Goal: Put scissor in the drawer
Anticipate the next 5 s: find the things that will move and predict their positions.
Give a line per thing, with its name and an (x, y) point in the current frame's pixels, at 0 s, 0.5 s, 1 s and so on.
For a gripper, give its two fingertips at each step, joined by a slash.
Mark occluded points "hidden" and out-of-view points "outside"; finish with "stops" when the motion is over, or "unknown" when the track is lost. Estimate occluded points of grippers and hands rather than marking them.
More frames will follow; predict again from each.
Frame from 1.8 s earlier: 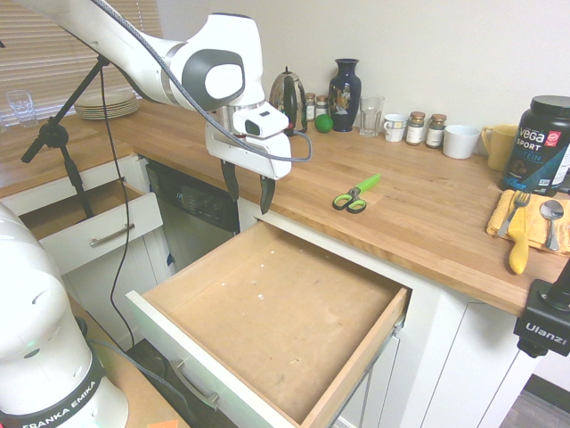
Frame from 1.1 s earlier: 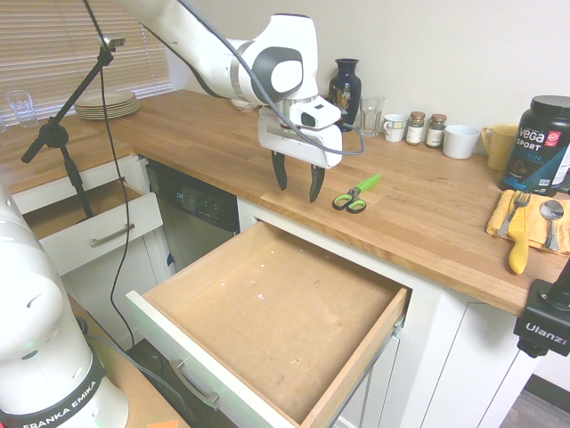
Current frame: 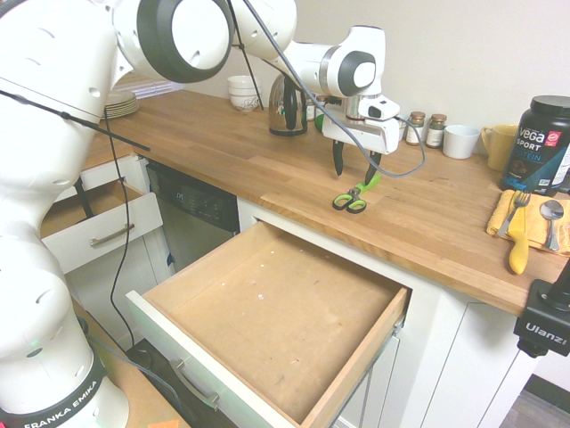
green and black scissors: (355, 194) (355, 193) (361, 194) (351, 191) (341, 187) stops
gripper: (367, 182)/(342, 172) (370, 183)/(346, 174) (362, 185)/(348, 179) (355, 182)/(352, 180) (356, 171)/(355, 171) (358, 159)/(357, 158) (360, 154)/(359, 154) (352, 163)/(351, 162) (351, 175)/(342, 172) (350, 182)/(334, 175) (354, 189)/(330, 178)

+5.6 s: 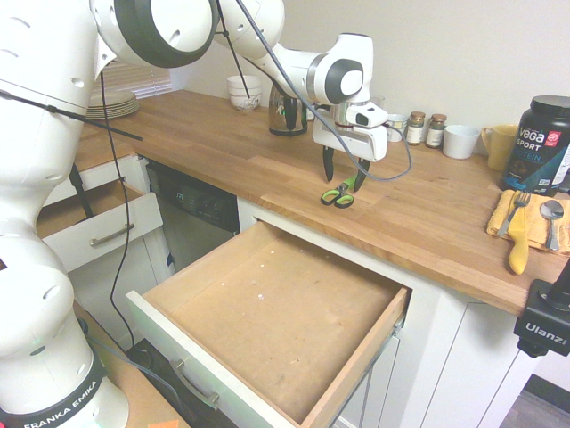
green and black scissors: (344, 190) (344, 190) (344, 190) (343, 190) (343, 189) (344, 182) (341, 175) (330, 166) (320, 157) (297, 175) (272, 212)
gripper: (357, 188)/(333, 178) (356, 190)/(332, 180) (356, 192)/(333, 182) (353, 191)/(335, 184) (347, 190)/(340, 188) (346, 185)/(344, 185) (351, 169)/(349, 169) (357, 155)/(355, 154) (336, 145)/(334, 144) (302, 173)/(300, 172) (277, 205)/(275, 204)

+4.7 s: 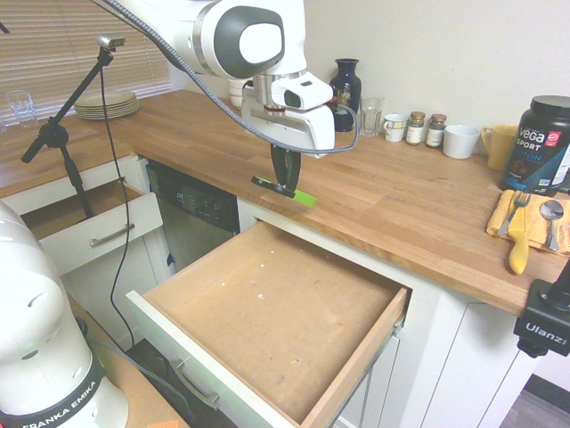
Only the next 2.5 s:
green and black scissors: (284, 190) (264, 226) (259, 271) (260, 288) (260, 305) (261, 319)
gripper: (292, 187)/(290, 186) (270, 221)/(268, 220) (266, 265)/(264, 264) (269, 291)/(267, 290) (266, 298)/(265, 297) (272, 302)/(266, 298)

